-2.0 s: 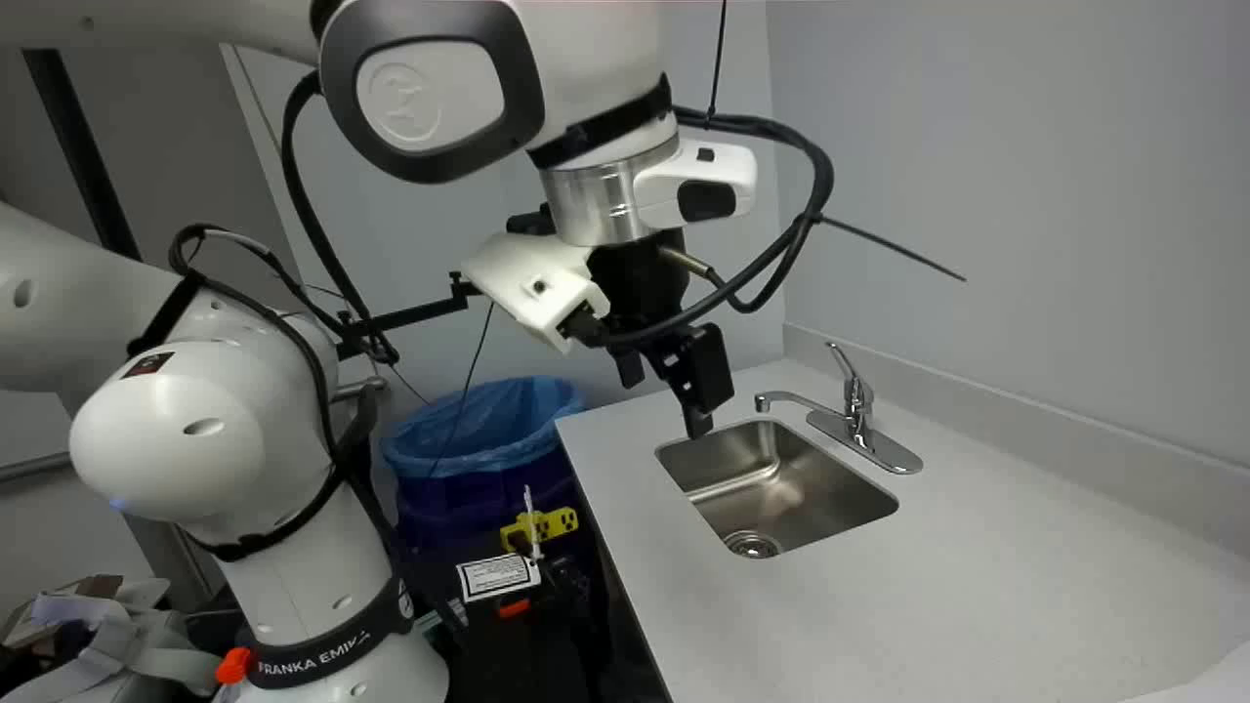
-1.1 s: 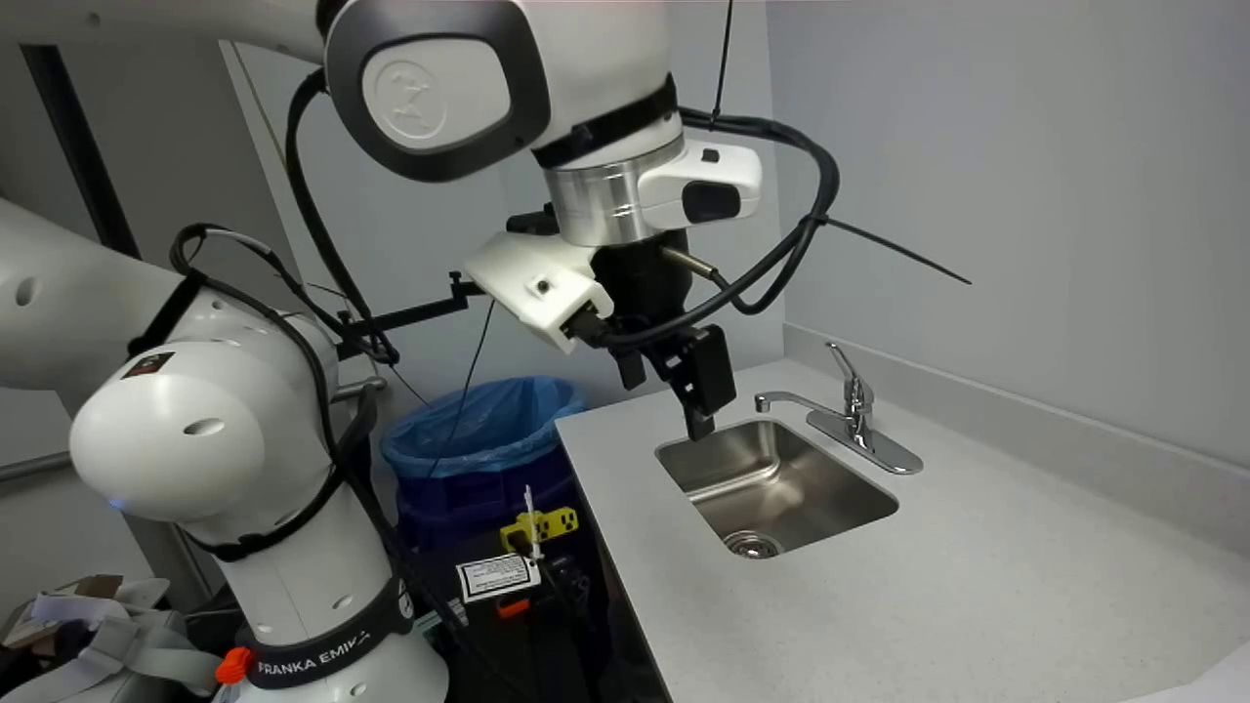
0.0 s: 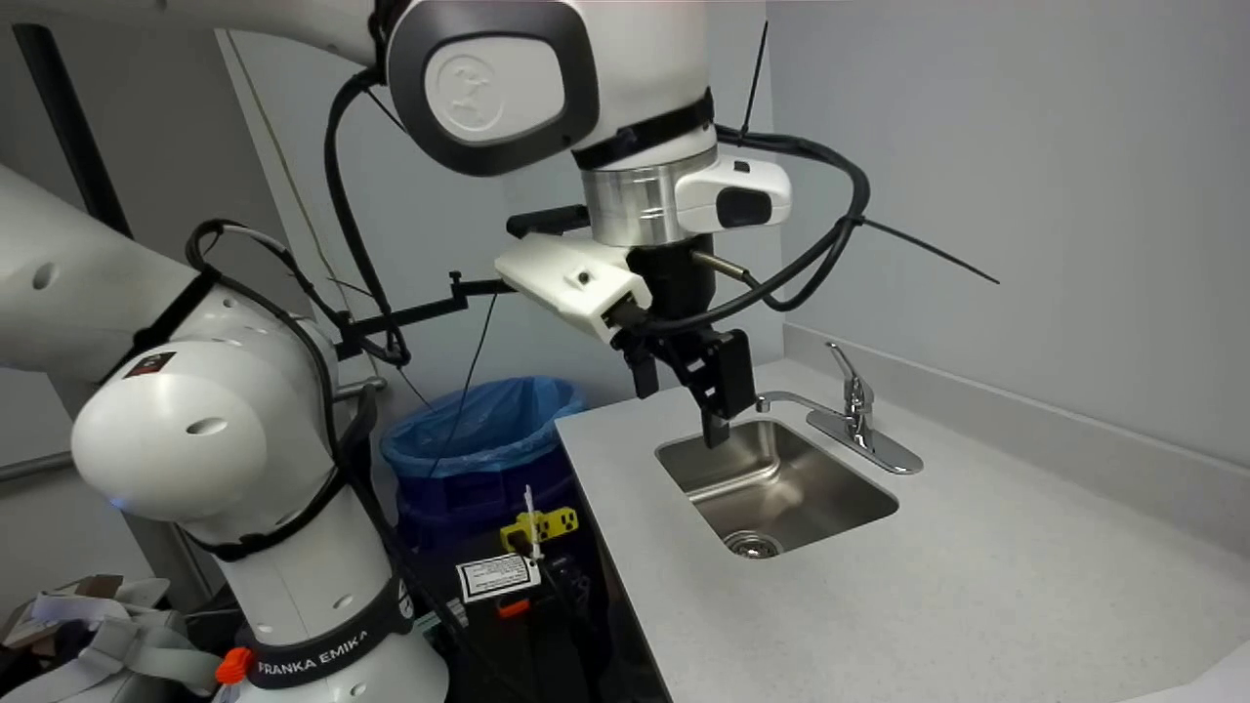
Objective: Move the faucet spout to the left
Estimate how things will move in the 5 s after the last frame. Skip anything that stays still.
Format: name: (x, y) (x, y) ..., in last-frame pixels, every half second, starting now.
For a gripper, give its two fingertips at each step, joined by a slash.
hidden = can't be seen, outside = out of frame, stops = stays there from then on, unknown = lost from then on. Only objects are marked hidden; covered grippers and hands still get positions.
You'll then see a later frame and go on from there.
gripper: (716, 442)/(651, 398) (726, 436)/(663, 400) (757, 409)/(693, 382) (762, 407)/(697, 380) (766, 419)/(702, 392) (787, 451)/(727, 428) (811, 432)/(754, 411) (820, 414)/(766, 394) (819, 415)/(765, 395) (831, 416)/(776, 397) (854, 434)/(800, 414)

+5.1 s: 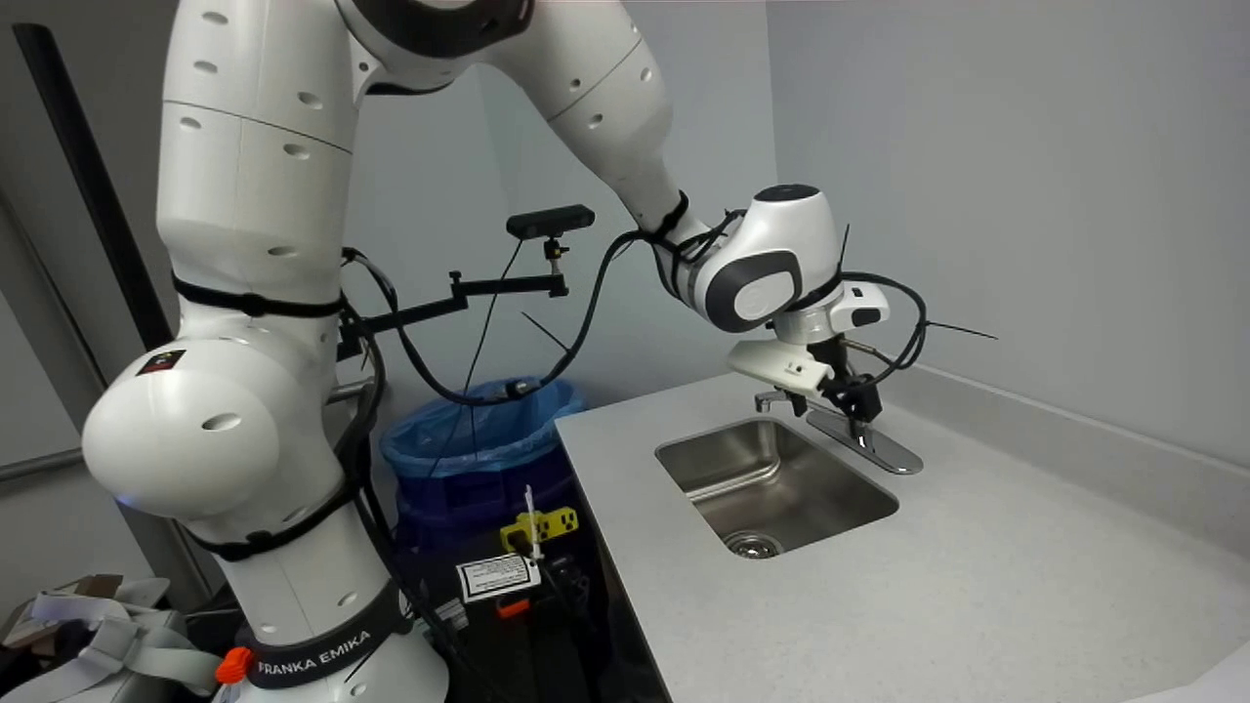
gripper: (856, 435)/(803, 415) (849, 430)/(801, 410) (845, 427)/(797, 406) (815, 411)/(771, 391) (784, 392)/(743, 374) (791, 397)/(748, 380) (787, 392)/(746, 375) (777, 376)/(736, 359) (770, 362)/(729, 349) (759, 353)/(719, 340) (766, 334)/(725, 321)

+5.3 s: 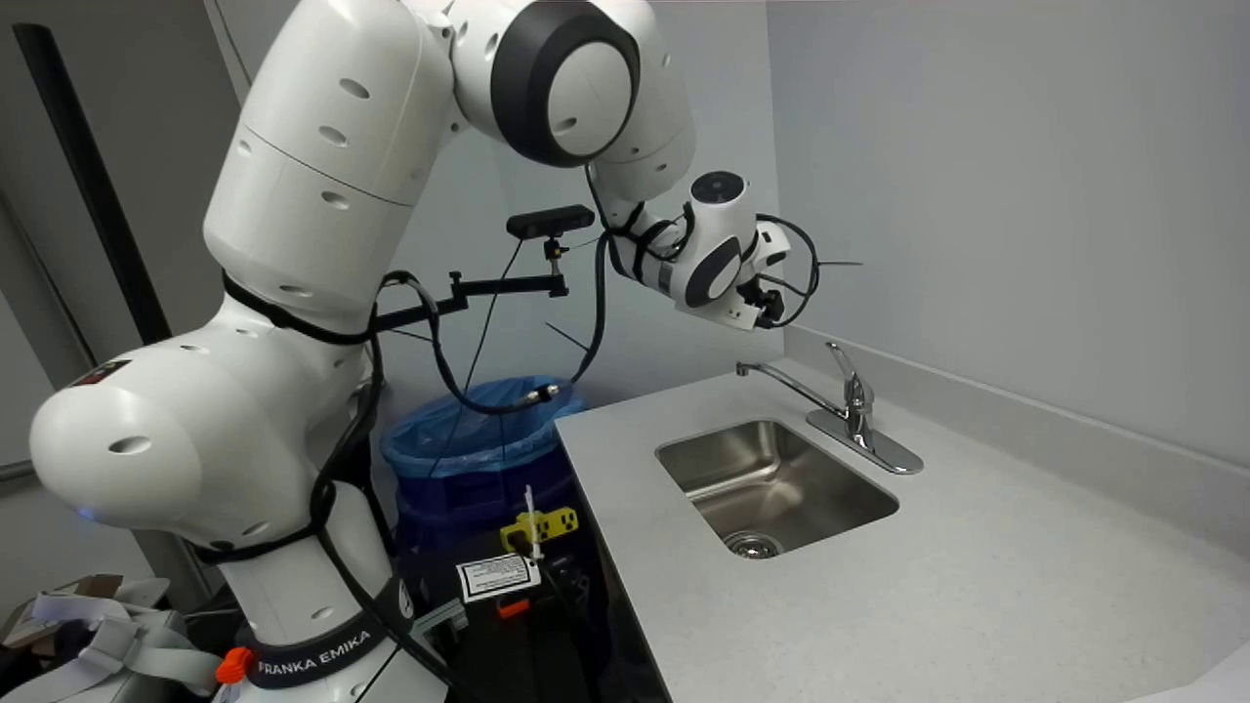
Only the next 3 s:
gripper: (765, 323)/(722, 311) (787, 320)/(740, 314) (795, 307)/(745, 306) (807, 295)/(754, 299) (817, 295)/(762, 301) (800, 305)/(744, 306) (797, 304)/(741, 305)

